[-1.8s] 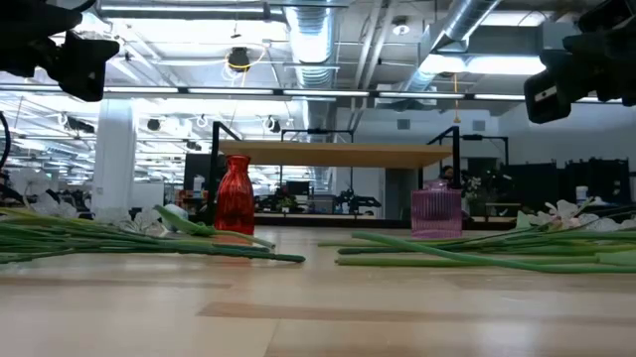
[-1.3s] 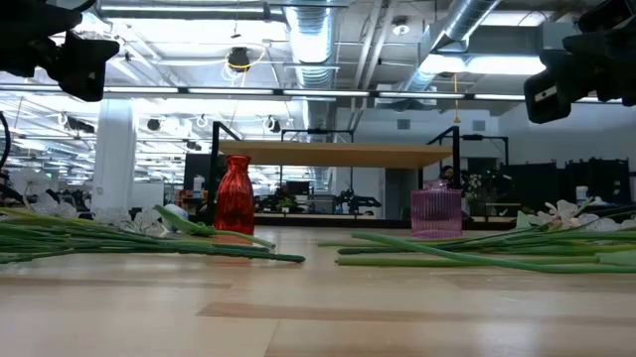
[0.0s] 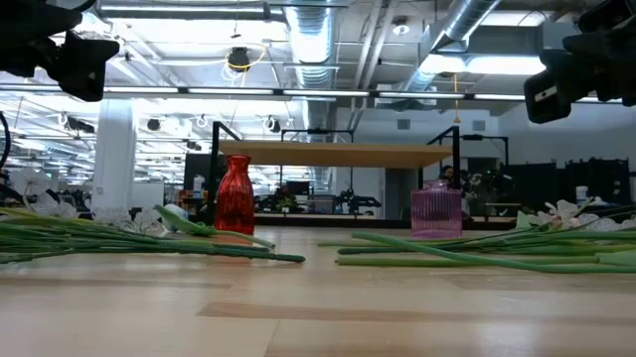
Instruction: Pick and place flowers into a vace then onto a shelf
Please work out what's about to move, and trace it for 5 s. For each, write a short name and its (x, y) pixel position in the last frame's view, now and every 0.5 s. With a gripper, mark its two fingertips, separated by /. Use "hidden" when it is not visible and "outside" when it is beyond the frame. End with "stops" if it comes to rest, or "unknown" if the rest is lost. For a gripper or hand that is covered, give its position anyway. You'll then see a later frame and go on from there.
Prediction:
robot's left gripper: (115, 47)/(82, 24) (115, 47)/(82, 24) (115, 46)/(82, 25) (116, 35)/(84, 11) (117, 33)/(84, 8) (116, 34)/(84, 4) (115, 18)/outside (114, 12)/outside (106, 4)/outside (100, 3)/outside (99, 3)/outside
robot's right gripper: (561, 45)/(542, 57) outside/(545, 7) outside outside/(482, 5) (424, 18)/(416, 29) (376, 17)/(375, 29) (352, 32)/(357, 48) (308, 55)/(324, 78) (236, 98)/(260, 116) (168, 132)/(207, 149) (182, 160)/(215, 168)

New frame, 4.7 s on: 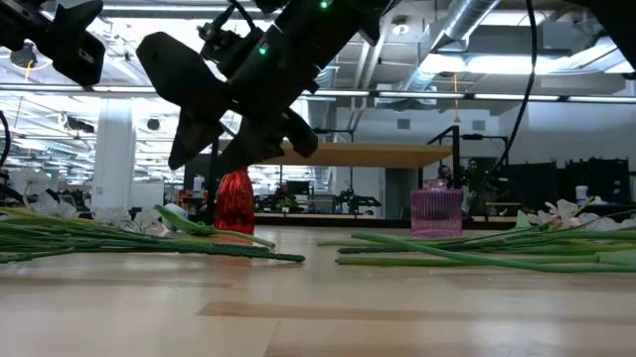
white tulip with green leaves: (207, 228) (207, 228) (207, 228) (202, 228) (197, 227) (192, 226) (187, 222) (182, 191) hidden hidden hidden
robot's right gripper: (175, 158)/(212, 168) (185, 162)/(217, 171) (176, 200)/(207, 207) (190, 204)/(218, 207) (187, 235)/(214, 235) (197, 236)/(215, 237) (201, 231)/(202, 232) (212, 181)/(212, 181) (303, 66)/(303, 66) outside outside

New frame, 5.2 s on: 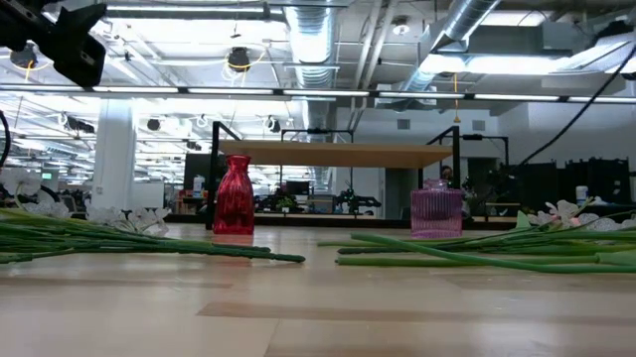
white tulip with green leaves: hidden hidden hidden hidden (411, 58) (409, 74) (404, 93) (401, 103) (392, 112) (388, 119) (393, 121)
wooden shelf with black frame: (335, 175) (335, 175) (335, 175) (335, 175) (335, 175) (335, 175) (335, 175) (335, 175) (325, 175) (319, 175) (318, 175)
robot's left gripper: (105, 7)/outside (109, 11)/outside (118, 24)/outside (125, 31)/(98, 9) (126, 31)/(99, 10) (125, 34)/(99, 13) stops
robot's right gripper: outside outside outside (452, 13)/(452, 13) (410, 63)/(410, 63) (412, 88)/(412, 88) (400, 102)/(400, 102) (399, 107)/(399, 107) (392, 108)/(392, 108) (383, 118)/(383, 118) (392, 127)/(394, 127)

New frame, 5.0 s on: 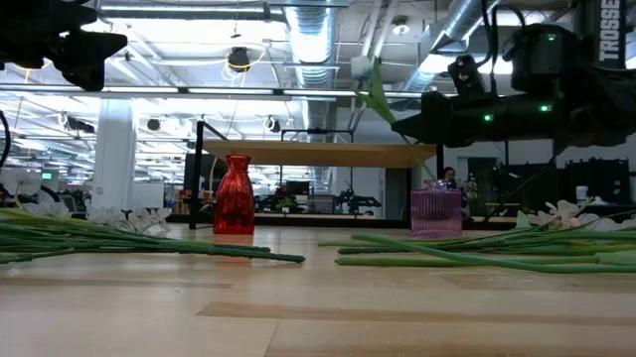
white tulip with green leaves: (393, 121) (390, 132) stops
robot's left gripper: (125, 39)/(98, 17) (125, 39)/(98, 17) (124, 38)/(97, 17) (124, 36)/(98, 15) (125, 34)/(99, 11) (125, 35)/(99, 12) (119, 43)/(87, 20) (121, 57)/(90, 36) stops
robot's right gripper: (392, 127)/(394, 127) (413, 102)/(416, 102) (436, 54)/(440, 57) (454, 33)/(453, 35) (500, 79)/(500, 79) (497, 99)/(496, 100) (492, 107)/(490, 108) (499, 114)/(498, 115) (494, 162)/(492, 163) (506, 190)/(505, 190) (461, 118)/(459, 119)

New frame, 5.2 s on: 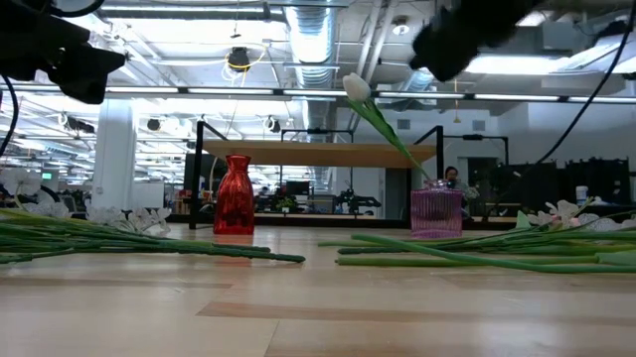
white flower bunch with dark green stem: (89, 244) (89, 244) (89, 244) (89, 244) (89, 244) (89, 244) (89, 244) (89, 244) (89, 244) (99, 241) (114, 237)
robot's left gripper: (122, 57)/(90, 36) (118, 53)/(84, 29) (113, 50)/(76, 24) (107, 46)/(66, 19) (106, 53)/(65, 25) stops
robot's right gripper: (415, 57)/(412, 61) (281, 22)/(277, 32) (151, 65)/(162, 81) (81, 154)/(103, 160) (111, 185)/(129, 189) (119, 193)/(134, 195) (120, 257)/(134, 253) (90, 220)/(104, 219) (86, 215)/(100, 215) (86, 265)/(96, 261) (152, 171)/(153, 171)

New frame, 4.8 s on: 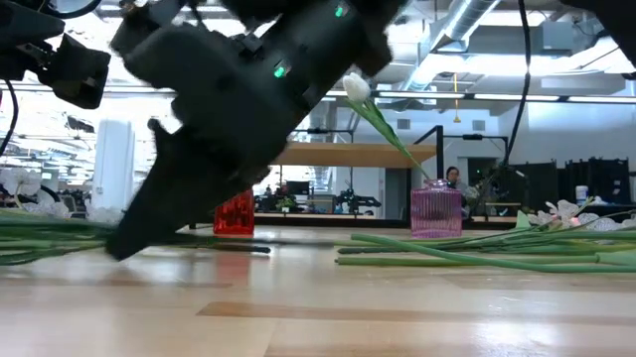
white flower bunch with dark green stem: (114, 237) hidden hidden hidden (463, 12) (409, 48) (407, 67) (394, 79) (392, 91) (392, 92) (392, 97)
robot's left gripper: (106, 56)/(65, 29) (106, 55)/(65, 28) (107, 56)/(66, 29) (106, 56)/(66, 29) (107, 57)/(67, 30) (110, 60)/(72, 35) (110, 65)/(72, 42) stops
robot's right gripper: (117, 240)/(119, 239) outside outside outside outside (417, 66)/(417, 66) (420, 88)/(420, 88) (405, 108)/(405, 108) (402, 117)/(402, 117) stops

